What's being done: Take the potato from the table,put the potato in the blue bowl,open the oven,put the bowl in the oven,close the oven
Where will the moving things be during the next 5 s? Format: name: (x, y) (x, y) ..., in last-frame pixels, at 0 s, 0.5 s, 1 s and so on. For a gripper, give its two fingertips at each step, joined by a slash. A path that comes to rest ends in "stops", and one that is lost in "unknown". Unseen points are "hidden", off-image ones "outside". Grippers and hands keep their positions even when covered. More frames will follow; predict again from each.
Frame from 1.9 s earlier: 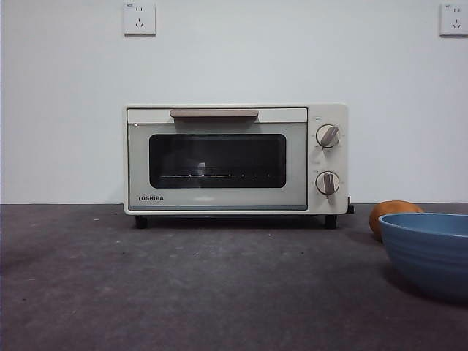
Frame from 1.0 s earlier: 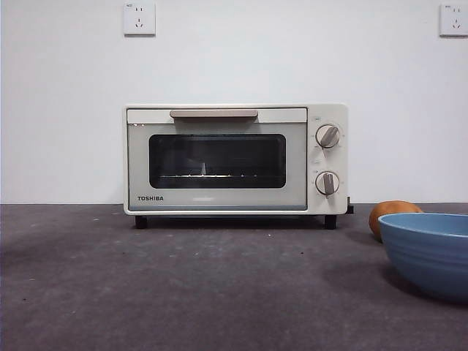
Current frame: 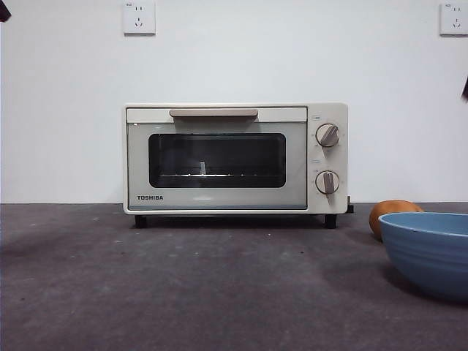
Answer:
orange-brown potato: (399, 222) (399, 222) (399, 222) (399, 222) (417, 167) (438, 121) (467, 146) (451, 183) (445, 216) (441, 243) (441, 243)
left gripper: (5, 21)/(10, 15) (11, 40)/(17, 34) (12, 45)/(18, 39) (12, 45)/(18, 39) (10, 46)/(16, 41) (10, 47)/(15, 42) (10, 47)/(15, 42) (10, 47)/(15, 42) (10, 47)/(15, 42) (18, 50)/(24, 45) (54, 64)/(60, 60)
right gripper: (464, 99)/(467, 121) (385, 144)/(438, 159) (369, 187)/(434, 199) (375, 216)/(434, 225) (392, 168)/(449, 171) (415, 124)/(463, 122) (457, 148)/(467, 146) (432, 184)/(467, 183) (422, 217)/(467, 214) (406, 179)/(467, 176) (414, 58)/(467, 58)

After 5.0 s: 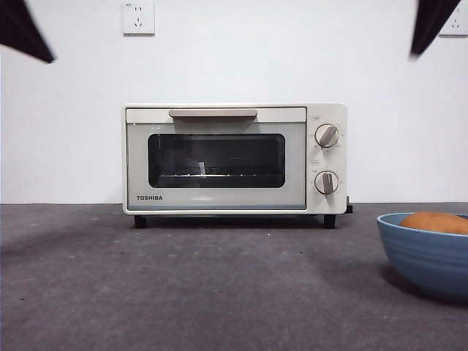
oven door with glass window: (216, 159) (216, 159) (216, 159) (215, 159) (213, 161) (211, 204) (210, 215) stops
left gripper: (49, 63)/(55, 59) (173, 90)/(177, 87) (194, 111)/(198, 108) (205, 114)/(210, 111) (213, 122)/(217, 119) (198, 184)/(203, 181) (194, 198)/(199, 196) outside outside outside outside

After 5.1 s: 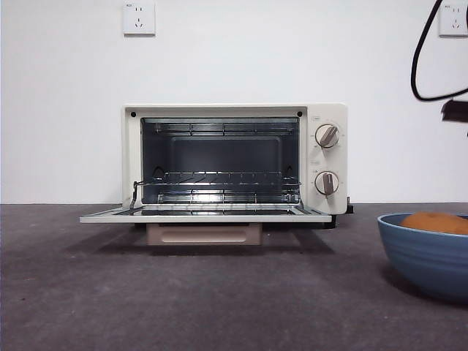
orange-brown potato: (441, 243) (440, 241) (349, 104) hidden hidden (240, 143) (247, 145) hidden hidden hidden hidden
blue bowl: (452, 256) (454, 253) (343, 114) (253, 126) (233, 147) (239, 150) (245, 151) (246, 161) stops
right gripper: outside (467, 241)/(467, 246) (393, 115)/(396, 120) (290, 127)/(293, 132) (265, 150)/(267, 154) (268, 152)/(271, 156) (274, 153)/(276, 157) (248, 150)/(274, 157) (259, 99)/(277, 103) (269, 45)/(274, 46) outside

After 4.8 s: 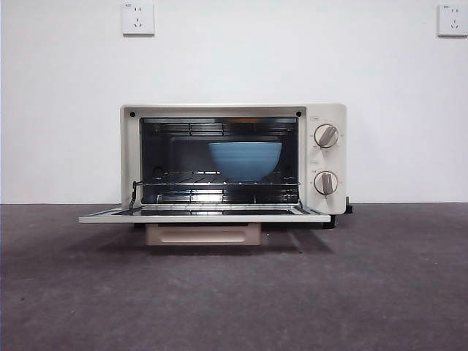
blue bowl: (246, 161) (246, 161) (246, 161) (246, 161) (246, 161) (246, 161) (248, 159) (249, 150) (246, 150) (245, 156) (245, 156)
oven door with glass window: (211, 214) (211, 214) (211, 214) (211, 214) (211, 214) (211, 214) (213, 211) (216, 178) (217, 159) stops
left gripper: outside outside (53, 176)/(58, 171) (59, 236)/(63, 231) (90, 234)/(94, 230) (86, 242)/(91, 238) (88, 235)/(92, 231) (110, 191)/(114, 187) (136, 147)/(139, 144) (140, 136)/(142, 133) outside

